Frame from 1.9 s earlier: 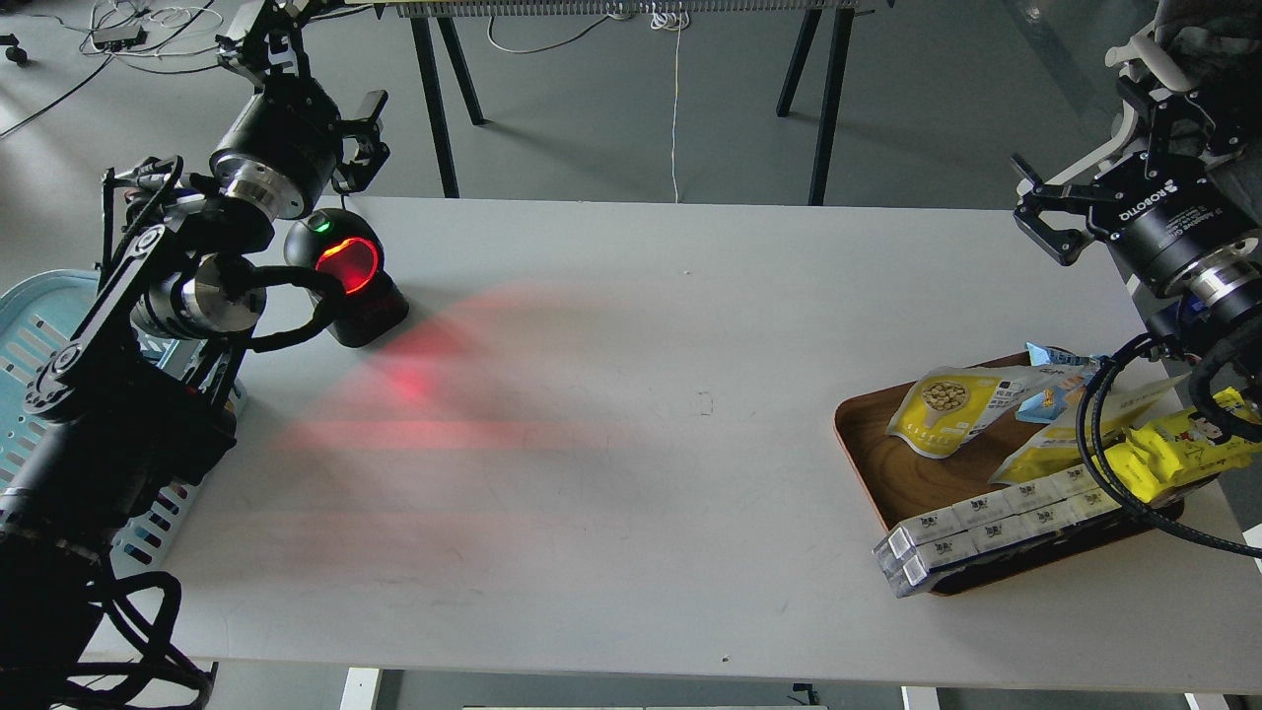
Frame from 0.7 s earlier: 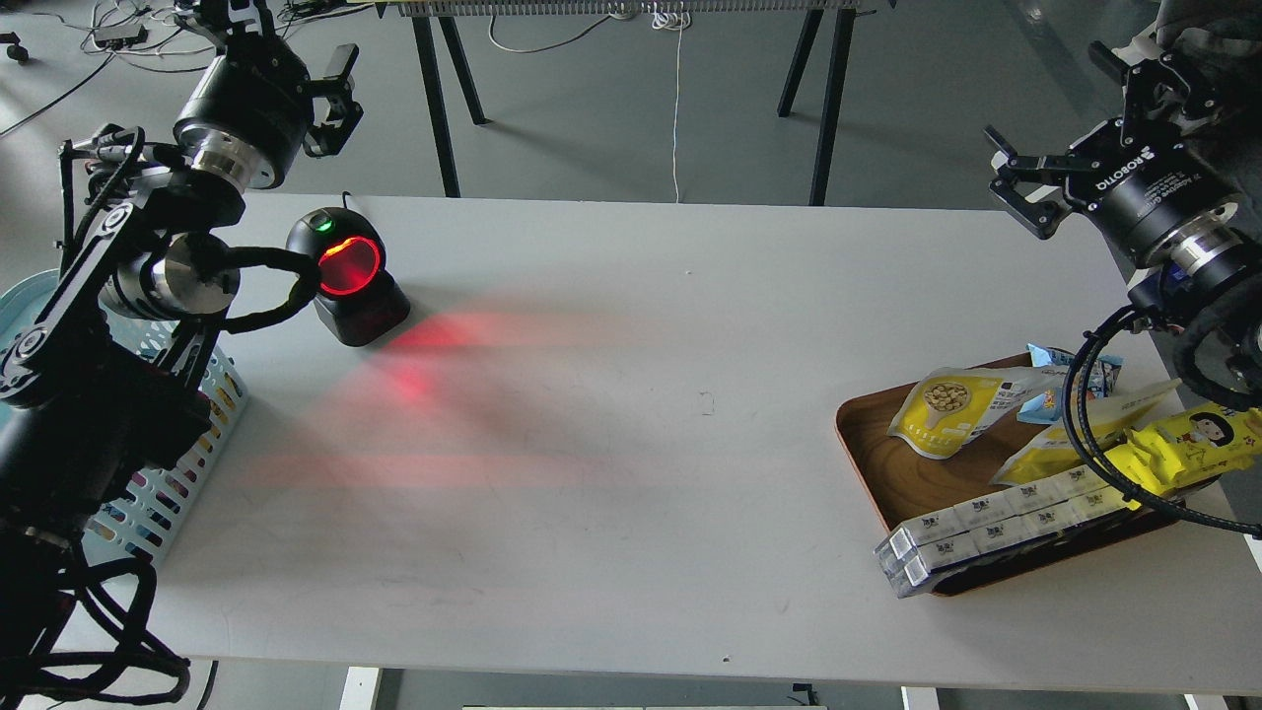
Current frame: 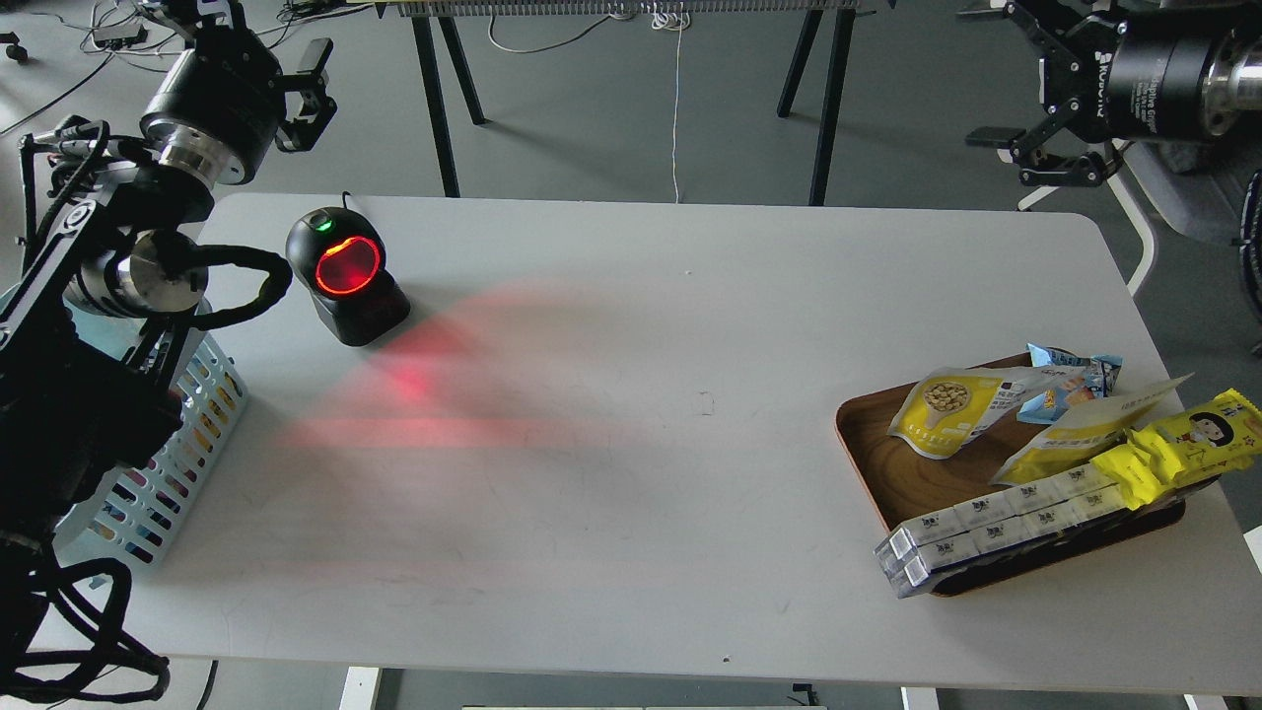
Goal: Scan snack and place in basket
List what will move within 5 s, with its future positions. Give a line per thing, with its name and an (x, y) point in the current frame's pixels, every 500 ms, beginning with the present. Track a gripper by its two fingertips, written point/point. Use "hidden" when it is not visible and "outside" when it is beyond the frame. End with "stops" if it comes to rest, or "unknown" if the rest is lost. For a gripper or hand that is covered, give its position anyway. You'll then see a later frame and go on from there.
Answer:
yellow and white snack pouch: (958, 406) (958, 406) (958, 406) (923, 391) (833, 352) (743, 313) (626, 360) (558, 413) (567, 414) stops
robot's left gripper: outside/(344, 67) outside/(347, 57) outside/(376, 68) outside/(377, 74) outside/(380, 80) (305, 12)/(371, 99) (297, 14)/(364, 101) (293, 23)/(359, 109) (288, 24)/(354, 109) outside/(265, 77) outside
robot's right gripper: (968, 37)/(971, 149) (1014, 215)/(1039, 319) (1038, 317)/(1051, 392) (979, 396)/(980, 403) (975, 377)/(975, 377) (834, 268)/(834, 268) (609, 343)/(609, 343) (556, 389)/(557, 393) (576, 304)/(604, 389) (669, 151)/(682, 254) outside/(885, 95)

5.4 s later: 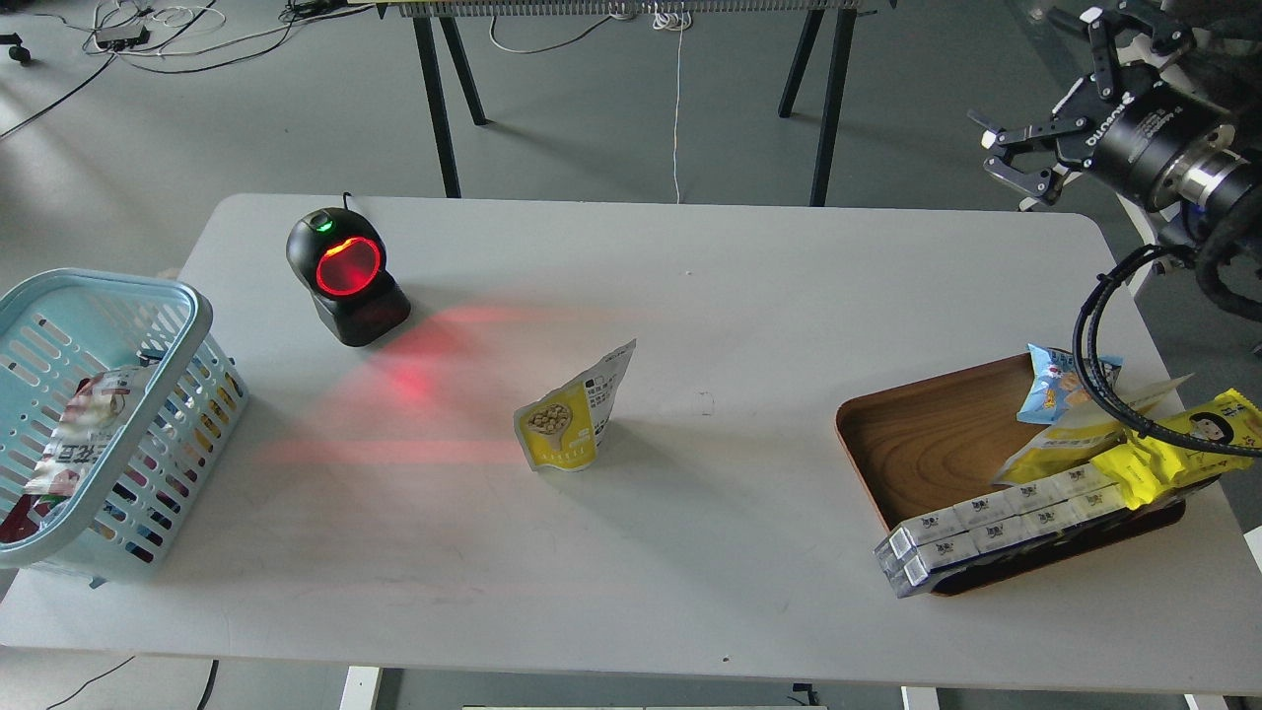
yellow and white snack pouch: (574, 412) (574, 412) (574, 412) (574, 412) (574, 412) (574, 412) (574, 412) (581, 412) (589, 362) (550, 268) (512, 285)
robot's left gripper: outside (220, 47)/(131, 54) (385, 250)/(303, 219) (518, 303)/(444, 276) (584, 352)/(513, 298) (616, 398)/(548, 340) (587, 408)/(562, 385) (574, 402)/(573, 402) (573, 351)/(572, 351) (525, 247)/(524, 247) (462, 266)/(461, 265)
robot's right gripper: (1038, 37)/(967, 125) (1047, 78)/(970, 157) (1033, 92)/(959, 167) (1023, 99)/(953, 177) (1020, 103)/(951, 180) stops

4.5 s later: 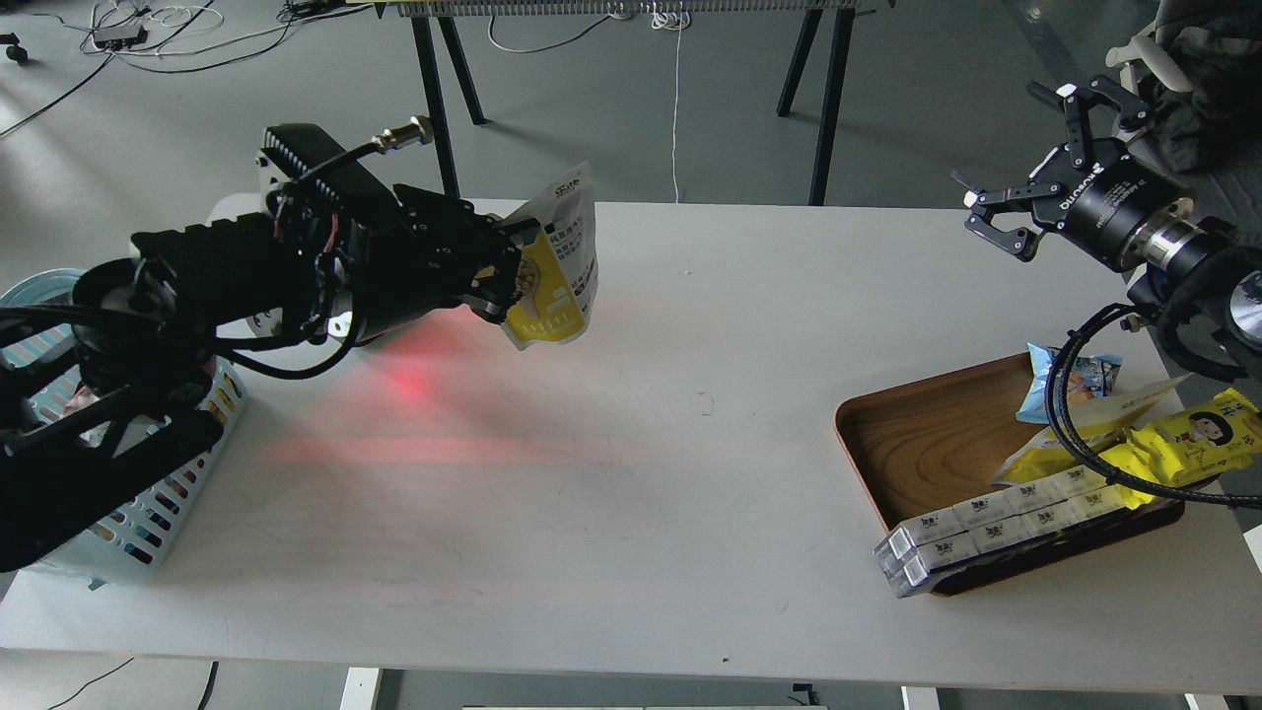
yellow and white snack pouch: (546, 260) (509, 288) (479, 317) (496, 305) (512, 292) (486, 310) (478, 337) (466, 304) (465, 292) (456, 302) (447, 313)
robot's left gripper: (514, 244)/(513, 244) (462, 271)/(461, 270) (459, 301)/(458, 300) (452, 306)/(450, 305) (485, 281)/(483, 280) (448, 292)/(447, 291) (461, 326)/(460, 325) (430, 280)/(429, 278) (443, 273)/(442, 272) (436, 285)/(434, 283) (442, 303)/(441, 302)
robot's right gripper: (1017, 111)/(950, 188) (1017, 111)/(950, 189) (1017, 112)/(950, 190) (1016, 114)/(950, 192) (1015, 117)/(949, 194) (1014, 117)/(948, 194) (1005, 120)/(941, 197) (1000, 127)/(936, 203) stops

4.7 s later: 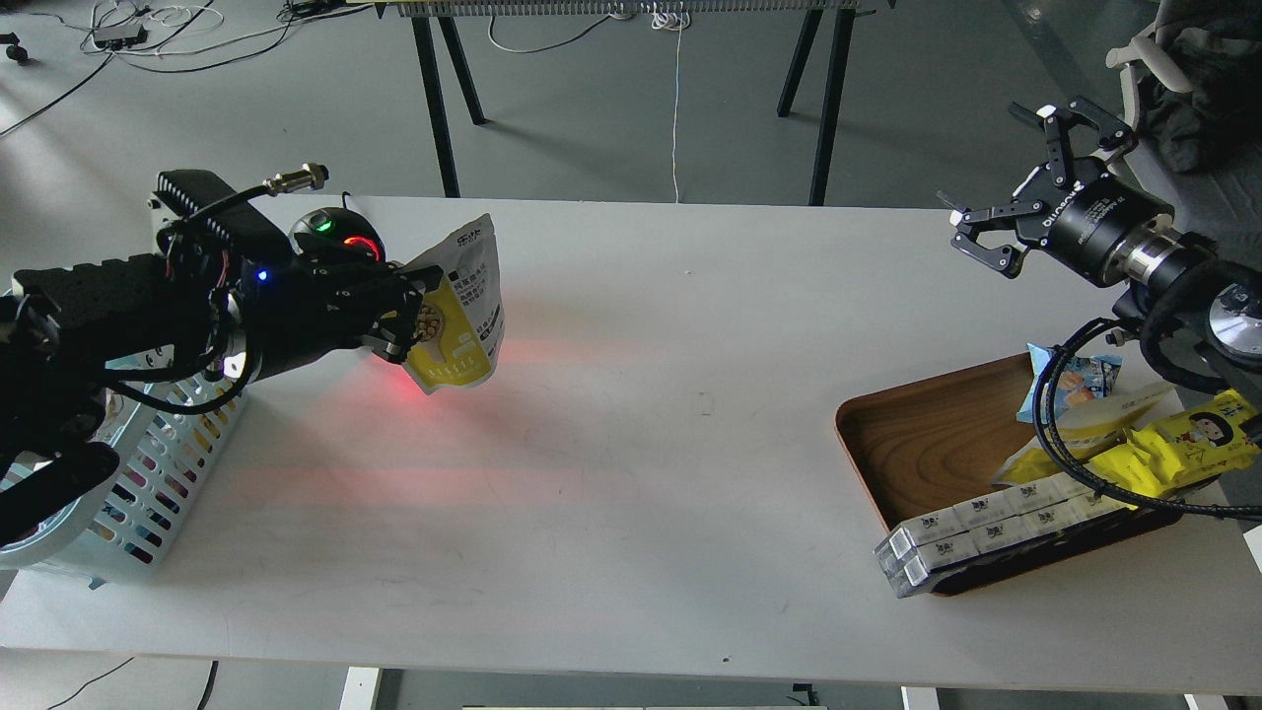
yellow and white snack pouch: (452, 308) (445, 316) (438, 325) (427, 327) (420, 297) (290, 203) (73, 172) (3, 307) (12, 409) (25, 469) (24, 473)
robot's left gripper: (432, 294)/(431, 293) (455, 305)/(453, 304) (451, 296)/(450, 295) (418, 298)/(417, 298) (440, 288)/(439, 287) (312, 167)/(311, 166) outside outside outside outside outside

